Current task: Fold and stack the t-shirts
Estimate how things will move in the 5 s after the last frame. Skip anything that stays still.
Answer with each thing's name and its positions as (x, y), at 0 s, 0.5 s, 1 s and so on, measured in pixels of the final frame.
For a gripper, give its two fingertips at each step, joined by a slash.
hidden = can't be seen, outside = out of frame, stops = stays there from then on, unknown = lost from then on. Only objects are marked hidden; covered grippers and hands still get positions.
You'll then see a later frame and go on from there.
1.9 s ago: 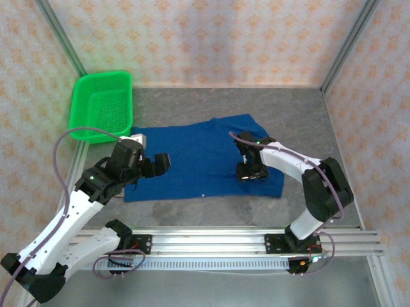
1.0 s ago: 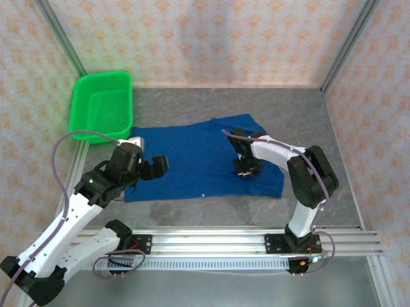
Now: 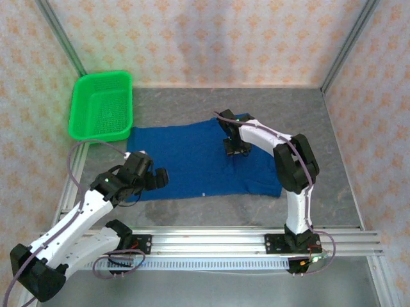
blue t-shirt: (204, 160) (205, 159) (205, 159) (211, 164) (214, 166) stops
robot's left gripper: (140, 181)/(163, 176) (136, 183)/(157, 175) (140, 182)/(158, 174) (143, 189)/(161, 183) (147, 172)/(168, 163) (159, 125)/(178, 118) (155, 125)/(172, 118) (152, 129)/(169, 122) (150, 135)/(167, 128) (148, 139)/(165, 132) (148, 138)/(164, 130)
robot's right gripper: (232, 153)/(243, 150) (250, 168)/(263, 171) (257, 178)/(268, 184) (269, 186)/(279, 193) (270, 167)/(284, 178) (259, 104)/(275, 112) (253, 109)/(265, 113) (252, 118)/(261, 121) (255, 121)/(255, 121) (262, 115)/(262, 115) (265, 123)/(265, 123)

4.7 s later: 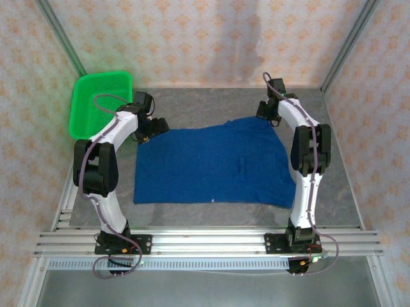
blue t-shirt: (215, 164) (214, 166) (213, 168) (211, 170) (211, 172) (211, 173) (211, 173) (211, 173) (212, 173) (214, 171) (215, 170)
robot's left gripper: (148, 138)/(165, 131) (146, 135)/(162, 128) (145, 135)/(160, 128) (149, 151)/(164, 143) (150, 159)/(165, 151) (151, 152)/(167, 144) (151, 151)/(166, 143) (150, 152)/(165, 144) (149, 152)/(164, 144) (148, 153)/(164, 145) (150, 149)/(165, 141)
robot's right gripper: (264, 116)/(264, 116) (265, 125)/(265, 125) (266, 126)/(266, 126) (253, 160)/(254, 160) (258, 158)/(267, 163) (259, 141)/(265, 147) (258, 151)/(263, 155) (259, 156)/(261, 158) (259, 147)/(259, 147) (261, 142)/(261, 142) (269, 115)/(269, 115)

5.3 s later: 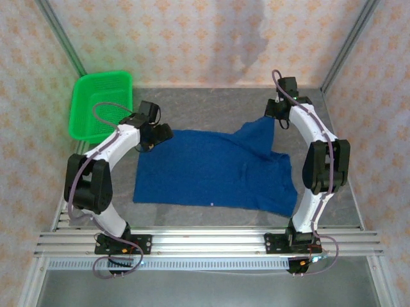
blue t-shirt: (216, 169) (217, 167) (218, 166) (218, 167) (218, 167) (218, 167) (218, 166) (218, 165) (216, 168) (216, 173) (217, 177)
robot's left gripper: (153, 144)/(168, 136) (158, 135)/(174, 127) (155, 125)/(171, 119) (141, 129)/(154, 124) (143, 128)/(154, 124) (144, 130)/(152, 127) (146, 128)/(146, 128) (148, 125)/(148, 125) (147, 129)/(147, 129) (144, 133)/(144, 133) (142, 145)/(142, 145)
robot's right gripper: (273, 112)/(273, 112) (276, 101)/(276, 101) (276, 99)/(276, 100) (276, 102)/(276, 102) (275, 104)/(275, 104) (275, 104)/(275, 104) (276, 103)/(276, 103) (279, 104)/(279, 104) (285, 123)/(285, 123) (290, 143)/(290, 143) (291, 159)/(291, 159)

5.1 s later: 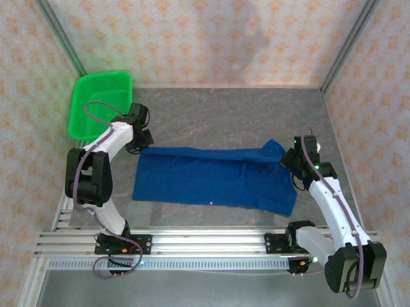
robot's left gripper: (142, 146)/(142, 146) (141, 153)/(141, 153) (140, 160)/(140, 160) (132, 155)/(146, 149) (155, 135)/(174, 131) (153, 139)/(172, 136) (151, 140)/(171, 137) (150, 145)/(169, 143) (150, 151)/(169, 148) (151, 155)/(170, 153) (155, 156)/(174, 154)
robot's right gripper: (291, 160)/(291, 160) (290, 171)/(290, 171) (289, 180)/(289, 180) (282, 171)/(290, 178) (252, 157)/(259, 160) (253, 160)/(259, 161) (254, 161)/(256, 162) (256, 162)/(256, 162) (251, 177)/(251, 177) (244, 190)/(247, 192) (252, 176)/(262, 183)

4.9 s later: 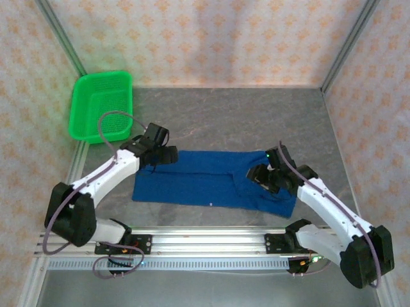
blue t-shirt: (217, 180) (217, 180) (214, 167) (210, 152) (209, 152) (209, 153) (217, 154) (223, 155) (226, 155) stops
robot's left gripper: (154, 156)/(173, 155) (160, 156)/(176, 154) (157, 159)/(172, 157) (163, 171)/(178, 167) (170, 182)/(186, 176) (165, 164)/(179, 157) (162, 182)/(176, 176) (174, 187)/(189, 180) (185, 204)/(197, 201) (186, 211)/(196, 209) (187, 211)/(196, 209)
robot's right gripper: (250, 177)/(260, 183) (260, 180)/(269, 187) (264, 164)/(272, 171) (239, 107)/(247, 114) (231, 104)/(242, 112) (207, 167)/(218, 174) (210, 175)/(220, 181) (233, 172)/(246, 178) (241, 190)/(252, 197) (242, 212)/(253, 217) (240, 212)/(251, 217)

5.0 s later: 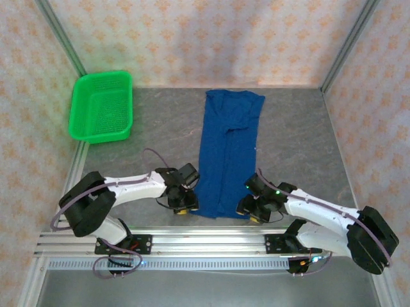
blue t-shirt: (229, 154) (229, 153) (230, 151) (230, 140) (231, 132) stops
robot's left gripper: (187, 211)/(196, 209) (203, 205)/(203, 205) (206, 197)/(206, 197) (208, 172)/(208, 172) (205, 145)/(205, 145) (209, 140)/(209, 140) (211, 135)/(214, 134) (196, 115)/(208, 109) (189, 162)/(199, 157) (197, 163)/(205, 157) (199, 165)/(207, 159)
robot's right gripper: (240, 212)/(251, 217) (243, 212)/(244, 213) (248, 208)/(248, 208) (250, 175)/(250, 175) (252, 149)/(252, 149) (252, 148)/(252, 148) (249, 142)/(254, 144) (252, 121)/(260, 127) (251, 168)/(259, 175) (249, 165)/(255, 173) (248, 167)/(254, 174)

